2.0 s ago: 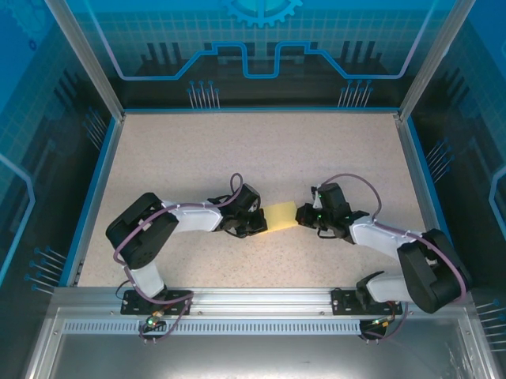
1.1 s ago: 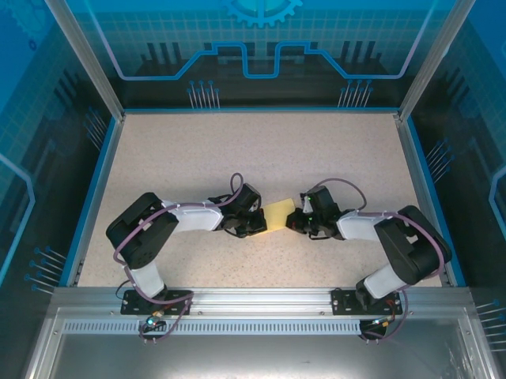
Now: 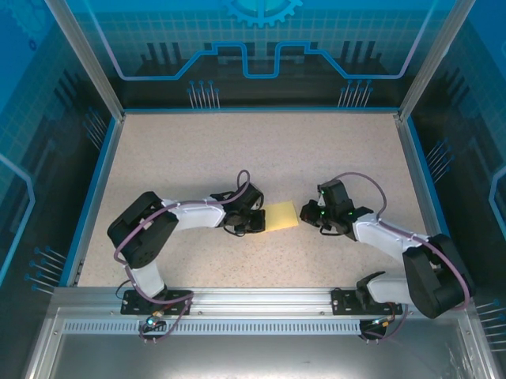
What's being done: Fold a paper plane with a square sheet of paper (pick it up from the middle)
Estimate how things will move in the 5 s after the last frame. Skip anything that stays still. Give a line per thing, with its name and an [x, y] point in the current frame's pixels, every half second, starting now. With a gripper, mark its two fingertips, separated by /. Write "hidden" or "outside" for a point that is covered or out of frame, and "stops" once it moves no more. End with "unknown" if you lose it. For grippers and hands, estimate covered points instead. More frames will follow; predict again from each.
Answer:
robot's left gripper: [261, 228]/[261, 228] [253, 228]/[253, 228] [252, 228]/[252, 228] [254, 227]/[254, 227] [255, 229]/[255, 228] [254, 228]/[254, 228] [246, 228]/[246, 228] [236, 228]/[236, 228] [219, 227]/[219, 227] [197, 200]/[213, 192] [178, 207]/[202, 193]
robot's right gripper: [302, 214]/[302, 214] [278, 219]/[278, 219] [272, 220]/[272, 220] [271, 220]/[271, 220] [266, 224]/[266, 224] [268, 228]/[268, 228] [269, 229]/[269, 229] [269, 229]/[269, 229] [269, 228]/[269, 228] [250, 205]/[255, 206] [234, 213]/[240, 213]

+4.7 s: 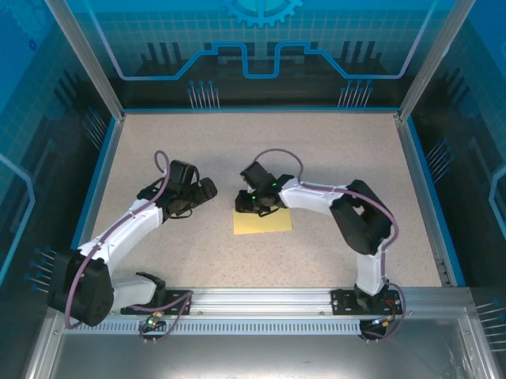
robot's left gripper: [188, 202]/[210, 190] [180, 209]/[203, 195] [188, 210]/[212, 197] [203, 213]/[225, 200] [212, 216]/[235, 206] [226, 233]/[243, 223] [236, 237]/[246, 231] [238, 241]/[245, 237] [240, 240]/[245, 237] [246, 232]/[250, 229] [256, 227]/[260, 225]
robot's right gripper: [239, 208]/[245, 208] [235, 220]/[241, 219] [262, 217]/[275, 215] [280, 214]/[293, 217] [268, 201]/[279, 202] [262, 210]/[270, 211] [263, 214]/[270, 215] stops

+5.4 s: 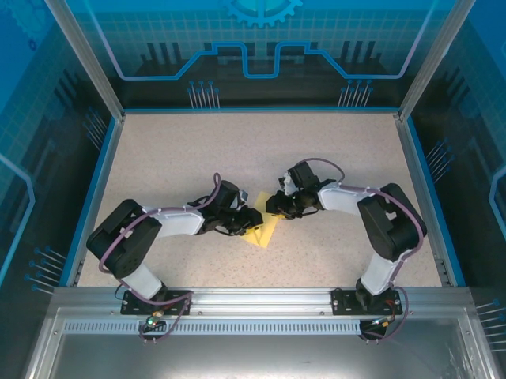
robot's right gripper: [267, 211]/[273, 214] [272, 218]/[279, 221] [265, 224]/[271, 227] [264, 224]/[267, 225] [269, 225]/[269, 225] [271, 224]/[272, 224] stops

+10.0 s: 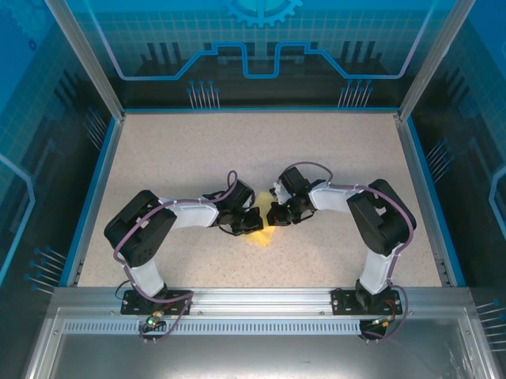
robot's left gripper: [261, 229]/[261, 229] [262, 227]/[262, 227] [259, 227]/[260, 226] [246, 213]/[248, 212] [259, 220]/[259, 220] [252, 215]/[252, 215] [258, 213]/[258, 213] [257, 220]/[257, 220] stops
robot's right gripper: [269, 225]/[269, 225] [270, 225]/[270, 225] [270, 225]/[270, 225] [270, 225]/[270, 225] [270, 225]/[270, 225] [270, 225]/[270, 225] [270, 225]/[270, 225] [272, 224]/[272, 224] [264, 233]/[264, 233] [262, 237]/[262, 237] [263, 238]/[263, 238]

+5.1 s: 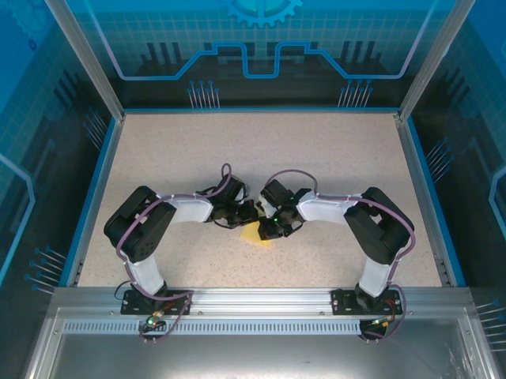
robot's left gripper: [256, 220]/[256, 220] [256, 220]/[256, 220] [256, 220]/[256, 220] [256, 220]/[256, 220] [256, 220]/[256, 220] [256, 220]/[256, 220] [257, 220]/[257, 220] [257, 219]/[258, 219] [262, 233]/[262, 233] stops
robot's right gripper: [263, 238]/[263, 238] [267, 243]/[267, 243] [270, 244]/[270, 244] [261, 234]/[261, 234] [263, 240]/[263, 240] [273, 249]/[273, 249] [266, 242]/[266, 242] stops

